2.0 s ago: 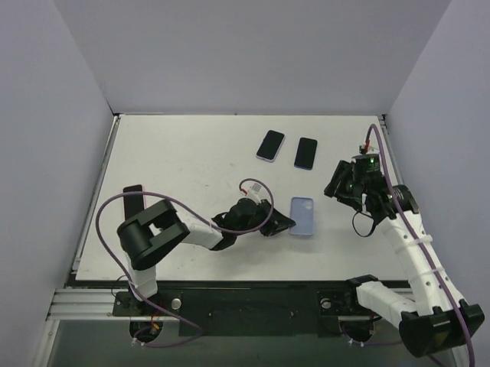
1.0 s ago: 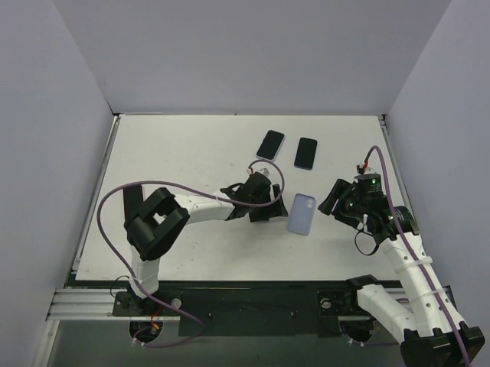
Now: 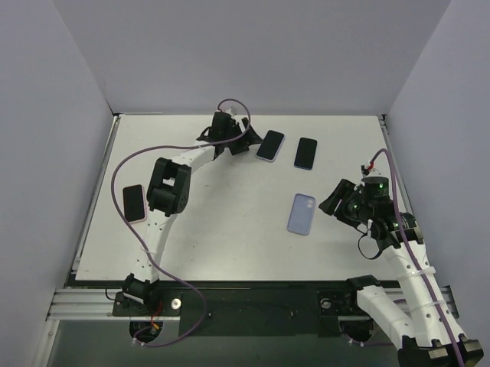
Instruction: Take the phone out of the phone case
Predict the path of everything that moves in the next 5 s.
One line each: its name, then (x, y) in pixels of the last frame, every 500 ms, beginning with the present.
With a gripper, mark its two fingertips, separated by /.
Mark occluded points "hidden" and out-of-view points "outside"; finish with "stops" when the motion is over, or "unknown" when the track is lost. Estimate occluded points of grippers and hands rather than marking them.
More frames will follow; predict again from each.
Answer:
robot's left gripper: (247, 150)/(262, 143) (257, 151)/(275, 147) (258, 156)/(276, 154) (264, 157)/(270, 157) (235, 180)/(253, 177) (222, 197)/(239, 195) (226, 208)/(237, 204) (228, 205)/(238, 201) (228, 198)/(238, 195) stops
robot's right gripper: (322, 206)/(334, 212) (323, 208)/(335, 214) (325, 209)/(337, 216) (323, 207)/(335, 214) (298, 167)/(321, 178) (268, 143)/(292, 150) (266, 145)/(288, 152) (268, 150)/(286, 156) (271, 156)/(283, 159) (261, 158)/(284, 166) (264, 157)/(284, 163)

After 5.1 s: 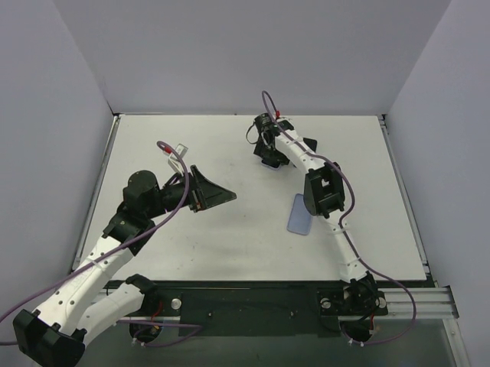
black phone: (274, 154) (275, 171) (273, 183) (272, 184) (271, 184) (260, 193) (246, 211) (240, 210) (234, 221) (230, 224) (231, 220)
lavender phone case: (274, 154) (275, 171) (273, 183) (272, 184) (271, 184) (260, 193) (246, 211) (240, 210) (234, 221) (230, 224) (231, 220)
robot's left gripper: (228, 196)/(235, 194) (227, 196)/(234, 194) (224, 196)/(231, 194) (221, 198)/(229, 195) (198, 208)/(211, 198) (185, 222)/(200, 209) (195, 212)/(208, 201) (211, 208)/(223, 198) (218, 207)/(231, 198) (225, 206)/(231, 202) (228, 204)/(230, 204)
robot's right gripper: (264, 158)/(284, 164) (264, 178)/(284, 182) (260, 190)/(285, 193) (264, 175)/(286, 179) (264, 179)/(283, 182) (250, 185)/(268, 190) (237, 206)/(253, 208) (229, 207)/(245, 205) (223, 217)/(239, 212) (218, 218)/(234, 210) (225, 230)/(245, 220)

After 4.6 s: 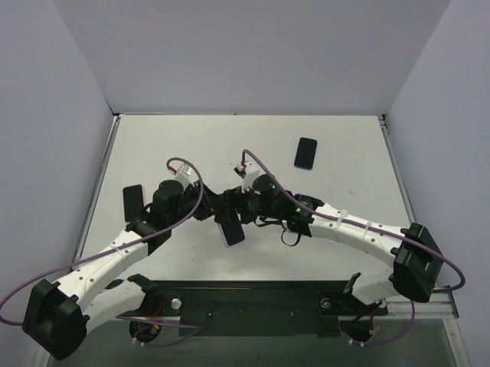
black phone: (230, 224) (232, 219) (234, 213) (234, 210) (233, 209) (230, 211) (226, 211) (228, 207) (230, 203) (231, 196) (229, 190)
lavender phone case: (230, 224) (232, 219) (234, 213) (234, 210) (233, 209) (230, 211) (226, 211) (228, 207) (230, 203) (231, 196) (229, 190)
robot's left gripper: (227, 205)/(231, 202) (227, 200)/(229, 200) (238, 195)/(239, 195) (240, 191)/(241, 190) (239, 190)/(239, 190) (239, 192)/(238, 192) (235, 192)/(234, 192) (238, 191)/(236, 191) (241, 185)/(240, 184) (241, 171)/(240, 170) (231, 167)/(229, 166)
robot's right gripper: (216, 218)/(233, 210) (232, 238)/(252, 226) (244, 236)/(250, 233) (241, 237)/(242, 236) (242, 242)/(242, 240) (239, 248)/(239, 247) (235, 249)/(235, 246) (240, 249)/(240, 245) (238, 245)/(238, 241) (245, 225)/(249, 220) (222, 226)/(232, 218)

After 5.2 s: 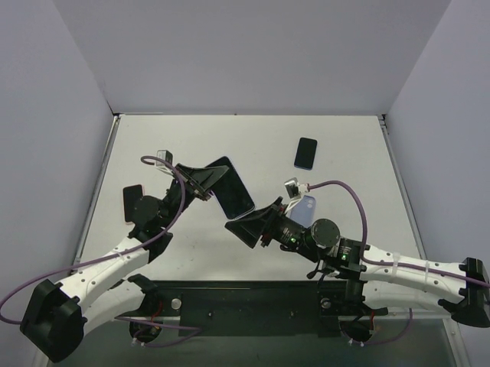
black phone: (230, 188) (227, 185) (220, 186) (212, 191) (212, 191) (211, 199) (213, 203) (214, 204) (212, 205) (209, 201) (208, 195)
lavender phone case: (230, 188) (227, 185) (220, 186) (212, 191) (212, 191) (211, 199) (213, 203) (214, 204) (212, 205) (209, 201) (208, 195)
robot's left gripper: (228, 167)/(227, 166) (224, 165)/(223, 164) (219, 167)/(218, 165) (212, 174)/(209, 171) (210, 172)/(208, 169) (210, 175)/(211, 174) (218, 181)/(219, 181) (222, 181)/(222, 181) (224, 181)/(222, 181) (219, 177)/(216, 176) (218, 172)/(215, 171)
robot's right gripper: (227, 222)/(235, 215) (224, 213)/(229, 211) (217, 216)/(219, 214) (207, 224)/(210, 219) (211, 218)/(214, 213) (238, 234)/(251, 224) (228, 234)/(233, 227) (224, 236)/(225, 233) (223, 239)/(224, 233) (221, 234)/(222, 227) (227, 222)/(229, 215)

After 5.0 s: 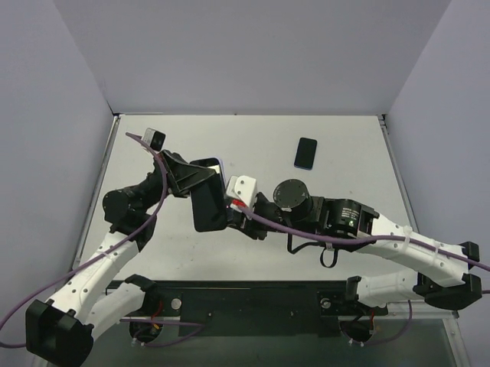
black phone: (208, 195) (215, 196) (214, 194) (212, 192) (209, 192) (211, 187) (214, 180) (215, 176) (235, 179) (288, 189) (328, 193)
lavender phone case: (208, 195) (215, 196) (214, 194) (212, 192) (209, 192) (211, 187) (214, 180) (215, 176) (224, 180) (246, 192) (269, 200)
robot's left gripper: (217, 171)/(215, 170) (220, 173)/(220, 172) (218, 170)/(218, 169) (216, 169)/(215, 168) (217, 170)/(216, 169) (194, 190)/(196, 193) (201, 196)/(202, 199) (205, 196)/(204, 198) (210, 193)/(210, 193) (227, 219)/(227, 219) (261, 208)/(262, 208)
robot's right gripper: (228, 220)/(230, 213) (245, 232)/(259, 225) (237, 222)/(241, 221) (230, 210)/(234, 211) (212, 209)/(213, 210) (213, 203)/(213, 203) (216, 195)/(216, 196) (216, 188)/(216, 189) (222, 195)/(222, 196) (307, 212)/(309, 212) (322, 209)/(325, 210)

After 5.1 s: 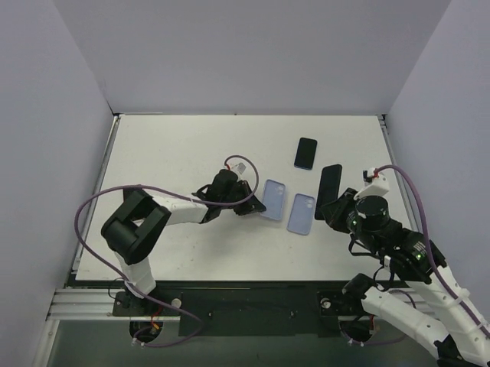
black phone: (328, 192) (309, 171) (290, 154) (286, 149) (288, 146) (287, 147) (285, 148) hidden (285, 148) stops
lavender phone case: (273, 200) (277, 209) stops
robot's left gripper: (263, 209)/(264, 209) (267, 218)/(269, 217) (253, 221)/(267, 215) (198, 207)/(214, 202) (177, 215)/(194, 208) (166, 201)/(186, 190) (150, 202)/(170, 187) (130, 210)/(151, 194) (120, 208)/(143, 198) (118, 207)/(142, 200) (123, 207)/(146, 198)
robot's right gripper: (322, 207)/(324, 208) (305, 186)/(307, 187) (284, 157)/(286, 158) (282, 155)/(284, 157) (282, 154)/(284, 156) (283, 155)/(289, 160) (288, 156)/(301, 163) (268, 156)/(284, 161) (247, 200)/(261, 200) (248, 208)/(260, 208) (253, 205)/(264, 205)

